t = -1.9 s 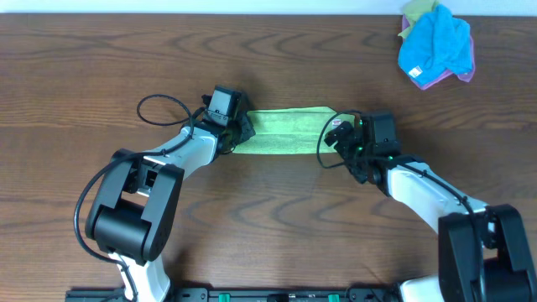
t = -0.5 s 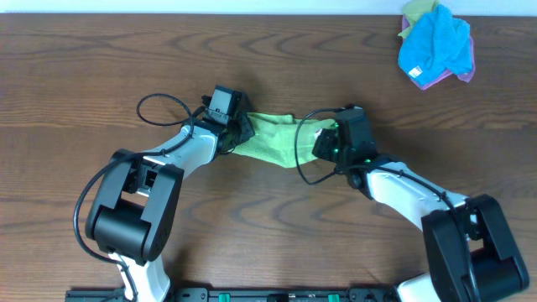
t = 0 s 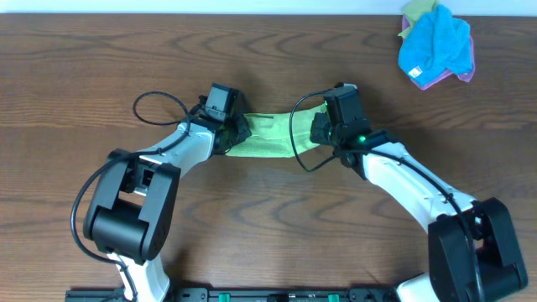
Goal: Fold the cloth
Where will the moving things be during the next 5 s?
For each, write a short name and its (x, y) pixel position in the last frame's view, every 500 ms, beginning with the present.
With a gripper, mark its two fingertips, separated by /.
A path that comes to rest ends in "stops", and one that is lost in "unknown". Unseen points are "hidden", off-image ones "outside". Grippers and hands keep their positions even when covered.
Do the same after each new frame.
light green cloth: (277, 134) (273, 133) (264, 136) (260, 138) (256, 140) (253, 141) (250, 141) stops
robot's left gripper: (240, 132)/(240, 132) (237, 125)/(237, 125) (235, 126)/(236, 126) (209, 110)/(209, 109) (189, 106)/(190, 106) (188, 110)/(189, 109) (188, 110)/(189, 109) (188, 109)/(188, 109) (166, 111)/(182, 101) (157, 114)/(191, 93) (173, 146)/(203, 122)
robot's right gripper: (323, 121)/(323, 121) (317, 117)/(317, 117) (301, 118)/(301, 118) (286, 120)/(286, 120) (260, 138)/(260, 138) (241, 134)/(241, 134) (234, 133)/(238, 131) (214, 147)/(227, 140) (198, 160)/(232, 142) (220, 144)/(260, 126) (321, 200)/(365, 179)

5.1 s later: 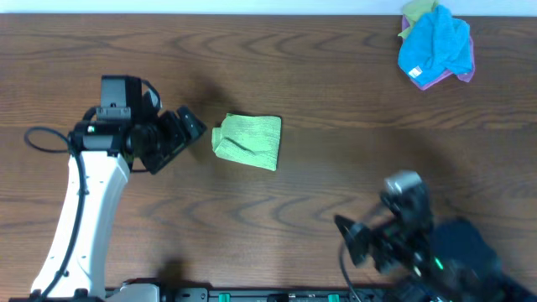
light green cloth: (248, 141) (248, 141) (249, 141) (251, 140) (253, 140) (252, 135) (243, 115) (234, 95) (213, 68) (186, 52) (177, 66)
robot's left gripper: (177, 152)/(206, 128) (204, 173)/(224, 151) (206, 182)/(220, 157) (206, 175)/(219, 149) (227, 162)/(239, 139) (230, 150)/(238, 135) (232, 144)/(234, 143) (234, 106)/(234, 106) (203, 48)/(203, 48) (168, 44)/(169, 43) (155, 63)/(155, 62)
robot's right gripper: (337, 219)/(379, 198) (367, 231)/(410, 213) (368, 230)/(411, 213) (369, 234)/(412, 217) (370, 242)/(414, 226) stops

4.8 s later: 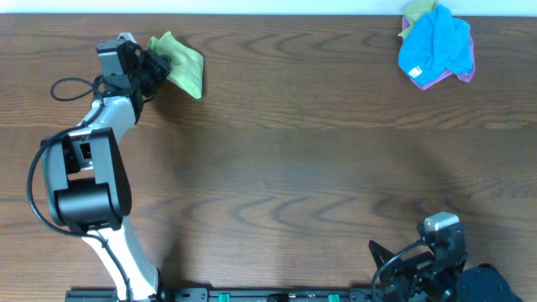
light green cloth: (180, 64) (174, 69) (168, 74) (163, 80) stops
robot's left gripper: (166, 59)/(166, 59) (146, 72)/(146, 71) (146, 97)/(160, 72) (125, 82)/(147, 58) (121, 74)/(147, 55) (122, 112)/(167, 113) (134, 184)/(180, 189) (133, 206)/(176, 206) (130, 211)/(173, 212) stops
robot's right gripper: (371, 242)/(414, 226) (371, 242)/(414, 226) (371, 242)/(414, 226) (371, 242)/(414, 226) (371, 242)/(414, 226) (371, 242)/(414, 226) (370, 242)/(414, 226) (370, 242)/(414, 226) (370, 242)/(414, 226) (370, 242)/(414, 226) (378, 194)/(425, 191)

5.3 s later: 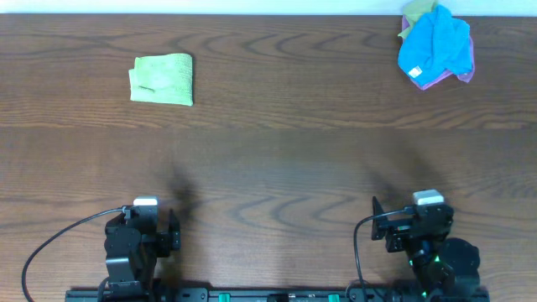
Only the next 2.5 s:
robot's right gripper: (374, 199)/(420, 192) (377, 199)/(422, 195) (389, 203)/(433, 211) stops

